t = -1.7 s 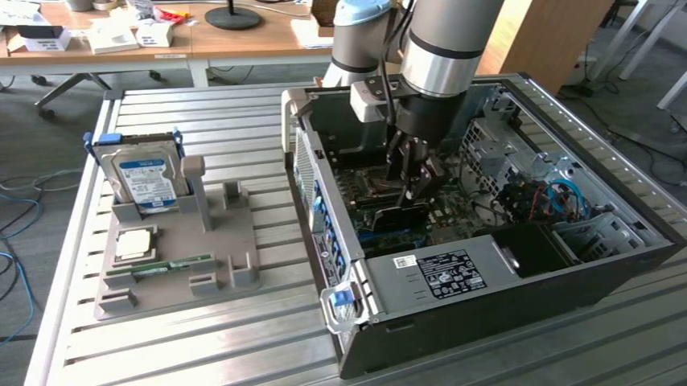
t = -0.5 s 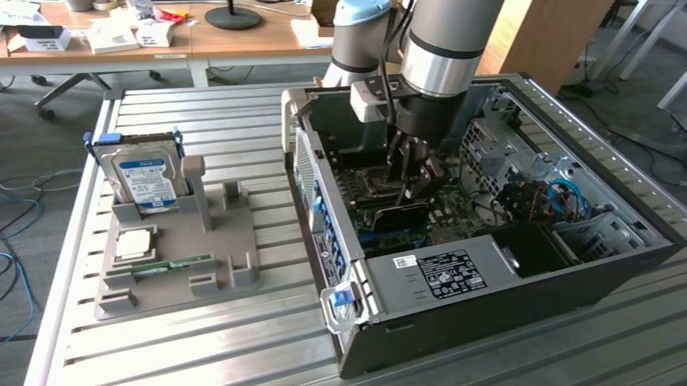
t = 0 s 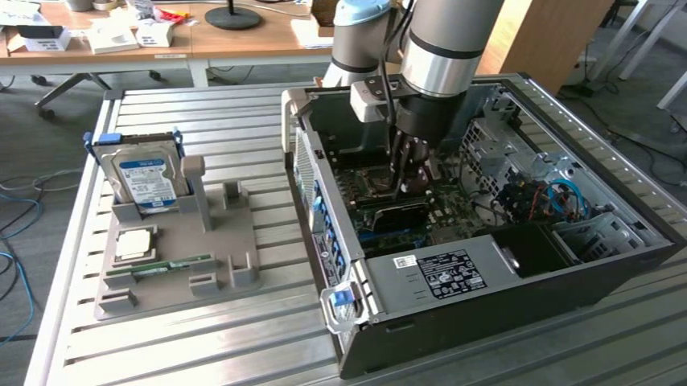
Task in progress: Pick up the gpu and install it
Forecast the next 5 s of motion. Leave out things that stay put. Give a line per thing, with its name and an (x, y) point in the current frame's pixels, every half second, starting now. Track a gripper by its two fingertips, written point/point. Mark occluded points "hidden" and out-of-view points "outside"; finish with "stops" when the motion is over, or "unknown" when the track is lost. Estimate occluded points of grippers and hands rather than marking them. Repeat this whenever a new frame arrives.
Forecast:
gripper: (394, 185)/(402, 200) (397, 190)/(399, 195) (398, 192)/(398, 193) (397, 193)/(398, 193) (393, 197)/(394, 197) (393, 198)/(393, 198) (390, 202)/(391, 202) stops

